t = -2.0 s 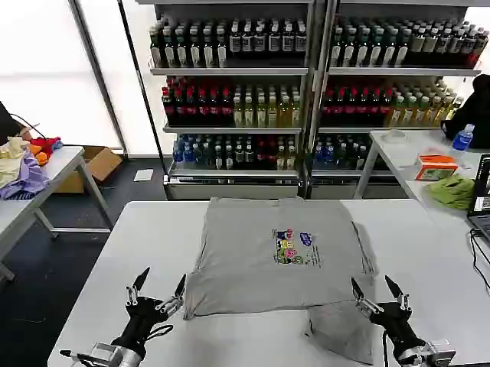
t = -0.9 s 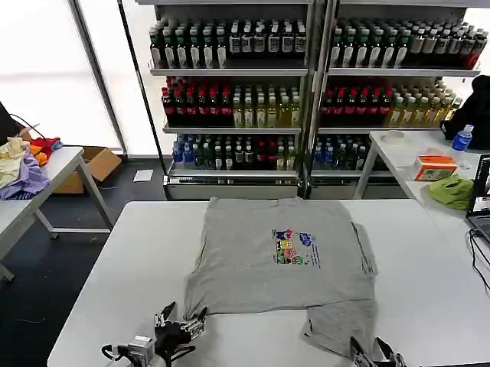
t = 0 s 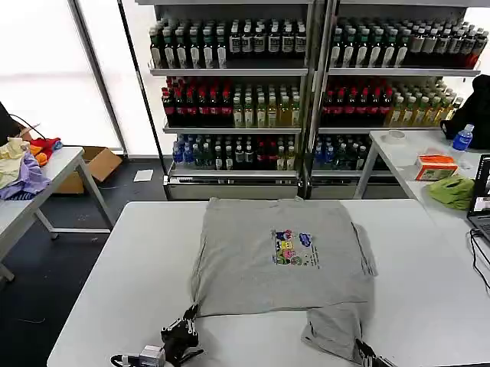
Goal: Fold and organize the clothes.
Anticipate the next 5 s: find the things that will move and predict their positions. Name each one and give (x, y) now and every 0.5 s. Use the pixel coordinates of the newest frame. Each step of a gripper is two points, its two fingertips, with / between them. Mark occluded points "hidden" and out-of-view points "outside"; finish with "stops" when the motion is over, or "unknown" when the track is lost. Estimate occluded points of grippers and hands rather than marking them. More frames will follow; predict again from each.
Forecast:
grey printed shirt: (283, 265) (276, 272) (273, 270) (273, 252) (273, 246) (273, 246) (274, 247) (275, 250) (273, 257) (269, 268) (266, 279)
robot's left gripper: (198, 309)/(199, 310) (181, 311)/(182, 311) (183, 287)/(184, 287) (189, 252)/(202, 253) (180, 244)/(203, 246) (177, 266)/(201, 268) (198, 269)/(198, 269) (198, 271)/(198, 271) (186, 290)/(186, 290) (156, 323)/(186, 325) (135, 290)/(166, 295)
robot's right gripper: (355, 340)/(355, 340) (340, 342)/(340, 342) (352, 284)/(352, 284) (350, 245)/(364, 247) (335, 235)/(361, 236) (359, 270)/(359, 270) (357, 283)/(357, 283) (355, 287)/(355, 287) (355, 305)/(355, 305) (338, 319)/(368, 315) (343, 263)/(371, 259)

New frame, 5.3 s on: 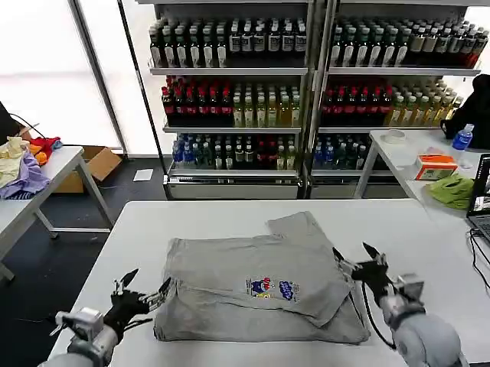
grey printed shirt: (263, 286) (263, 286) (263, 285) (263, 285) (260, 284) (258, 284) (257, 286) (258, 297) (259, 302) stops
robot's left gripper: (145, 267)/(172, 274) (168, 242)/(190, 249) (171, 237)/(187, 241) (182, 244)/(183, 244) (183, 243)/(183, 243) (176, 235)/(176, 235) (170, 239)/(170, 240) (150, 274)/(175, 283) (137, 291)/(164, 298) (153, 293)/(179, 291) (173, 298)/(173, 298)
robot's right gripper: (322, 232)/(346, 227) (300, 212)/(320, 208) (302, 209)/(302, 209) (301, 214)/(301, 214) (303, 212)/(303, 212) (306, 203)/(306, 203) (314, 227)/(314, 227) (313, 274)/(337, 272) (333, 265)/(359, 262) (347, 262)/(374, 259) (351, 264)/(379, 262)

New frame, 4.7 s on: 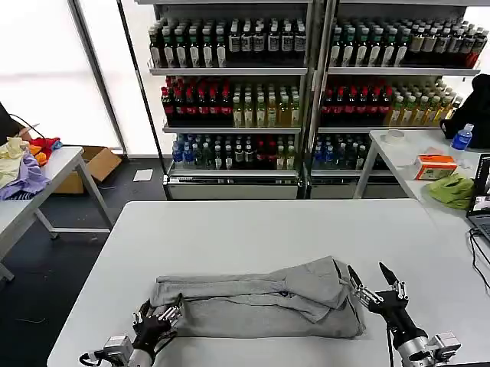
grey printed shirt: (259, 302) (258, 302) (237, 298) (176, 291) (190, 290) (204, 294) (210, 296) (211, 296) (212, 296) (214, 296) (205, 292)
robot's left gripper: (168, 295)/(169, 295) (174, 296)/(174, 296) (143, 280)/(144, 280) (74, 257)/(75, 257) (157, 240)/(157, 240) (233, 277)/(257, 277) (238, 264)/(263, 264) (174, 268)/(200, 266) (174, 286)/(176, 286) (176, 291)/(177, 290) (166, 276)/(166, 276)

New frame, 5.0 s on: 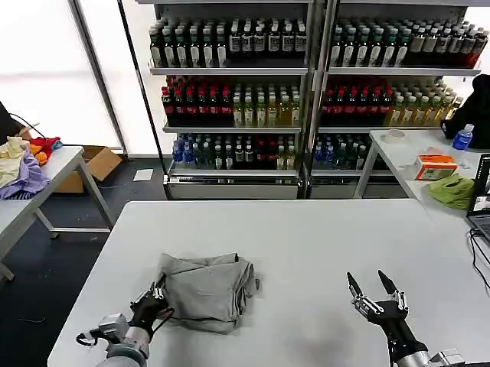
grey printed shirt: (205, 292) (134, 280) (96, 272) (170, 273) (212, 279) (211, 280) (209, 280) (239, 282) (269, 283) (277, 283) (284, 283)
robot's left gripper: (166, 276)/(166, 276) (98, 256)/(99, 256) (80, 235)/(81, 234) (192, 257)/(212, 253) (241, 262)/(265, 259) (185, 227)/(209, 220) (139, 224)/(164, 214) (124, 223)/(149, 213) (126, 224)/(151, 214) (126, 225)/(150, 214) (128, 233)/(152, 222)
robot's right gripper: (349, 269)/(375, 267) (347, 271)/(374, 269) (346, 272)/(373, 270) (354, 277)/(383, 276) (328, 278)/(356, 276) (274, 265)/(280, 265) (238, 271)/(238, 271) (254, 272)/(254, 272) (294, 274)/(316, 273) (319, 258)/(343, 255) (282, 248)/(306, 243)

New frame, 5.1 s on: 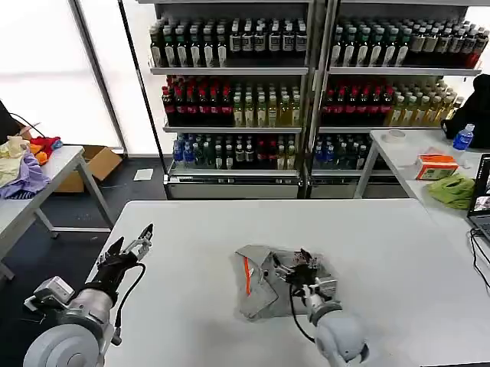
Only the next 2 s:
robot's left gripper: (127, 234)/(151, 223) (118, 241)/(142, 229) (125, 243)/(150, 234) (135, 246)/(163, 243) (132, 253)/(164, 256)
robot's right gripper: (274, 251)/(298, 246) (268, 252)/(292, 246) (319, 233)/(347, 229) (356, 248)/(385, 246) (358, 258)/(387, 257)

